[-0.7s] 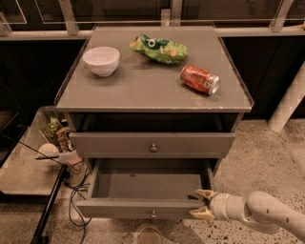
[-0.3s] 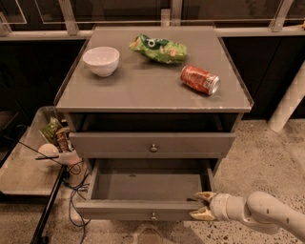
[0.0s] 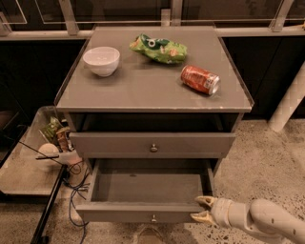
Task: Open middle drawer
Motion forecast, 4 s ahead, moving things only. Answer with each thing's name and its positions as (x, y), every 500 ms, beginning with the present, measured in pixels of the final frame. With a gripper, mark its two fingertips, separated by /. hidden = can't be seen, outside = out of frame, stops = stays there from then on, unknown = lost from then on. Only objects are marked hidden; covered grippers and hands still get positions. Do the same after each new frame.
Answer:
robot gripper: (195, 199)/(191, 215) (196, 201)/(193, 215) (197, 203)/(194, 215) (198, 205)/(195, 217) (199, 208)/(197, 218) (200, 209)/(198, 220) (201, 209)/(199, 220) (201, 209)/(199, 224) (203, 208)/(199, 235)

